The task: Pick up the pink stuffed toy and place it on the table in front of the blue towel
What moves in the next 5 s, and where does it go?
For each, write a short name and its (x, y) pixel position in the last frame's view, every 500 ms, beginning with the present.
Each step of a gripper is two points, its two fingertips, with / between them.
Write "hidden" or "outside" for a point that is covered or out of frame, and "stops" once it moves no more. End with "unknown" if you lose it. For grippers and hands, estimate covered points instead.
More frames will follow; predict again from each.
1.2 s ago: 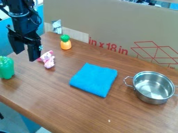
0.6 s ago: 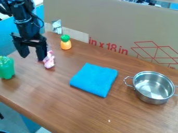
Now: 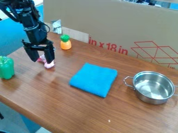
pink stuffed toy: (47, 59) (47, 59) (46, 58) (45, 58) (43, 48) (47, 55) (65, 75) (91, 94) (108, 106) (110, 108) (109, 113)
black robot gripper: (36, 61)/(50, 63) (37, 62)/(50, 64) (37, 64)/(48, 65) (41, 66)/(44, 66) (36, 56)/(40, 57) (39, 63)/(43, 65) (56, 81)/(58, 84) (81, 100)/(83, 104) (97, 112)/(100, 116) (100, 113)/(102, 118) (91, 106)/(93, 112)

